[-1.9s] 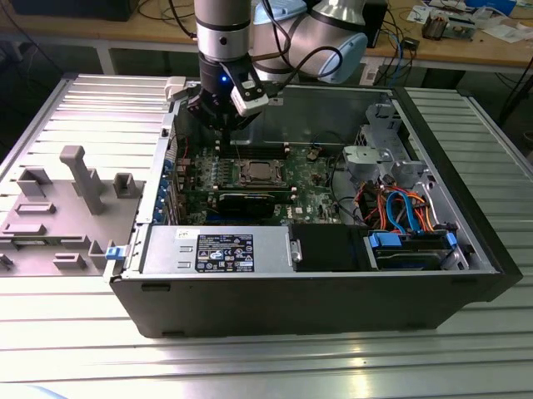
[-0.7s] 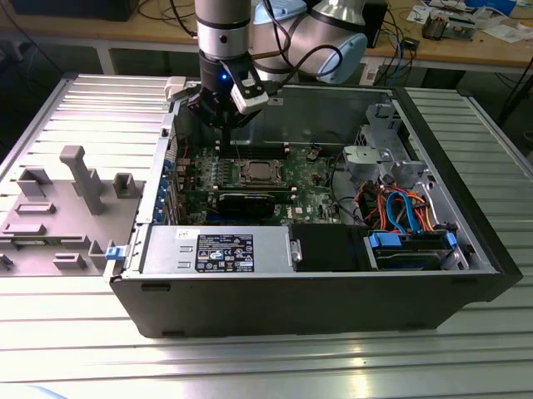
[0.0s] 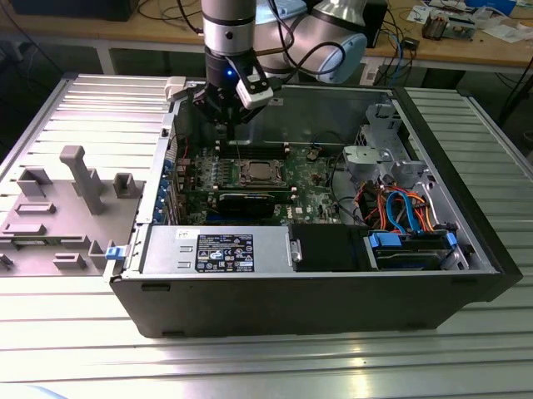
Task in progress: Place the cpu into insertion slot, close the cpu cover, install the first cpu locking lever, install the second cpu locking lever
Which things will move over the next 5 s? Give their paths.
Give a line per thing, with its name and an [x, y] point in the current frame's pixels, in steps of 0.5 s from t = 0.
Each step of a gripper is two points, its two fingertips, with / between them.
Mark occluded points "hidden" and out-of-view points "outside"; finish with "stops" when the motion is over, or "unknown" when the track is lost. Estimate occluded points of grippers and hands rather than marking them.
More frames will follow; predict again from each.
metal CPU locking lever: [238, 150] [241, 150] [244, 150] [249, 151] [254, 152] stops
gripper: [229, 138]/[229, 138] [235, 138]/[235, 138] [242, 138]/[241, 138] [244, 139]/[243, 139] [244, 139]/[243, 139] [244, 140]/[244, 140] [248, 142]/[248, 142] [250, 143]/[249, 143] [252, 146]/[252, 146] stops

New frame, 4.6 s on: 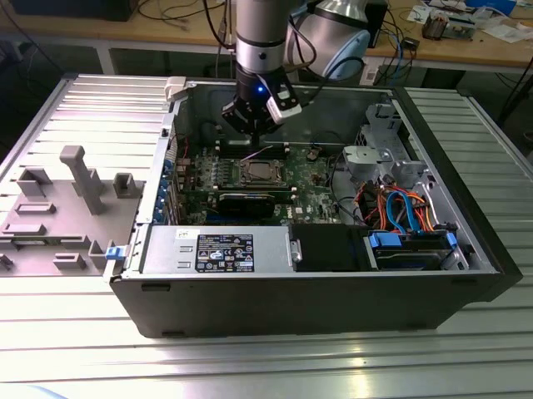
gripper: [254, 147]/[254, 147] [256, 147]/[256, 147] [259, 148]/[259, 148] [260, 149]/[260, 149] [262, 150]/[262, 150] [265, 152]/[265, 152] [266, 154]/[266, 154] stops

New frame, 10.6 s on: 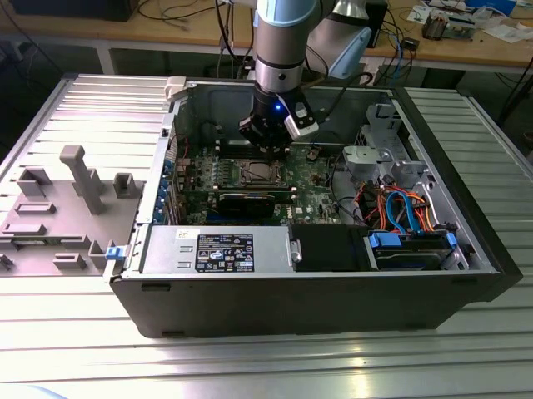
gripper: [269, 159]/[268, 159] [269, 159]/[268, 159] [269, 159]/[268, 159] [269, 152]/[269, 152] [269, 152]/[269, 152] [269, 152]/[269, 152] [269, 153]/[269, 153] [270, 151]/[269, 151] [270, 150]/[269, 150] [270, 150]/[269, 150] [270, 144]/[270, 144]

